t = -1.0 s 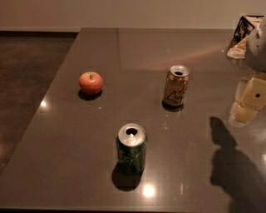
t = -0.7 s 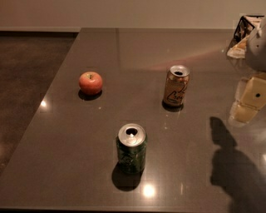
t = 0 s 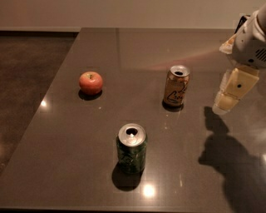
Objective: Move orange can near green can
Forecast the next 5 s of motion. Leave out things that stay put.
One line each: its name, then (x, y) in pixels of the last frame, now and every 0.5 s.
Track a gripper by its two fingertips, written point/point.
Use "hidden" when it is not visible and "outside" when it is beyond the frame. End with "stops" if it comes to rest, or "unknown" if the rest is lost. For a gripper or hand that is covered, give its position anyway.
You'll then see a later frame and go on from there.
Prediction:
orange soda can: (176, 86) (176, 86) (176, 86) (176, 86) (176, 87) (176, 87) (172, 93) (166, 103) (159, 116) (157, 123) (156, 126)
robot gripper: (217, 112)/(220, 50) (200, 105)/(208, 50) (186, 101)/(196, 53) (177, 100)/(189, 58) (172, 94)/(179, 68) (173, 91)/(177, 70) (171, 97)/(172, 75) (166, 109)/(165, 83) (159, 123)/(157, 94) (157, 131)/(153, 100) (157, 134)/(152, 103)

